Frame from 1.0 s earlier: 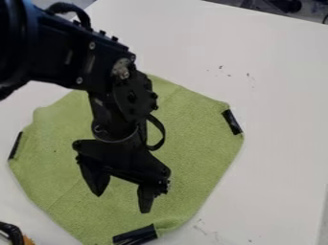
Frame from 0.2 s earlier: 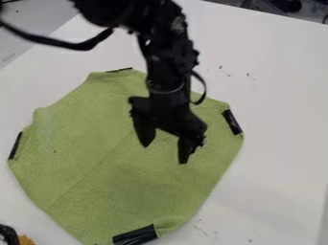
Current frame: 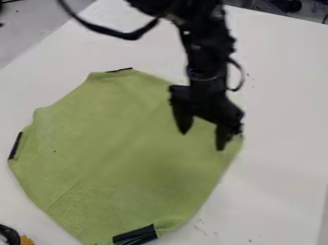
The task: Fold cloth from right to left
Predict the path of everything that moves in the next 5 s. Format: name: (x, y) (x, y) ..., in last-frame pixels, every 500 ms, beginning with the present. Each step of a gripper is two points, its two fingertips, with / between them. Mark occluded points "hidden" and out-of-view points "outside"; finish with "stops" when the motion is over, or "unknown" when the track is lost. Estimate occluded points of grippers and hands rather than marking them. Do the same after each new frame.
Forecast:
green cloth: (125, 154) (125, 154) (125, 154) (125, 154) (124, 154) (124, 155) (121, 162) (126, 162) stops
black robot gripper: (184, 134)/(220, 150) (220, 112)/(252, 127) (226, 106)/(254, 119) (222, 109)/(249, 121) (222, 110)/(236, 117) (223, 113)/(227, 115) (220, 121)/(225, 123) (153, 107)/(157, 109) (123, 102)/(132, 106) (150, 107)/(167, 115) (193, 115)/(218, 128)

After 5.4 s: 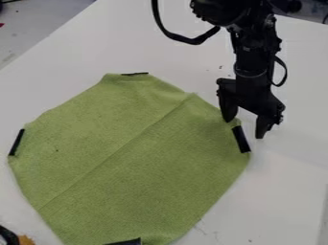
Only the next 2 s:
green cloth: (126, 162) (127, 162) (130, 159) (118, 162) (109, 165)
black robot gripper: (228, 122)/(259, 138) (237, 126)/(247, 130) (241, 125)/(245, 126) (201, 102)/(205, 103) (151, 94)/(155, 95)

